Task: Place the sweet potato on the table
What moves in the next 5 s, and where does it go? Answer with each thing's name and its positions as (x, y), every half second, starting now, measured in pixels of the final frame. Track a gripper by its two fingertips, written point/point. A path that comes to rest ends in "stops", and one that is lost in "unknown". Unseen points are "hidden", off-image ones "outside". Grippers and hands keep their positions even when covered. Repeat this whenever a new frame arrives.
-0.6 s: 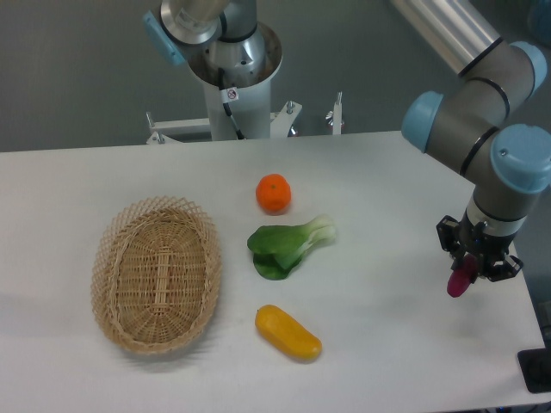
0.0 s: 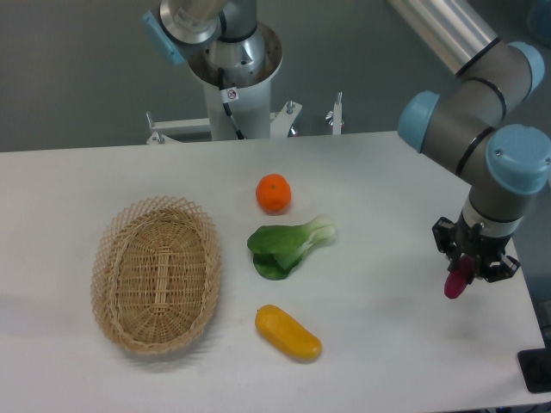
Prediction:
purple sweet potato: (465, 271) (427, 290) (390, 306) (361, 312) (361, 318) stops
gripper: (467, 276)/(457, 270) (442, 291)/(432, 285) (386, 313)/(377, 307) (363, 317)/(355, 312) (359, 323)/(351, 318) (368, 330)/(344, 314) (384, 338)/(342, 311) (419, 327)/(371, 303) (458, 304)/(410, 275) (474, 293)/(428, 262) (486, 284)/(441, 253)

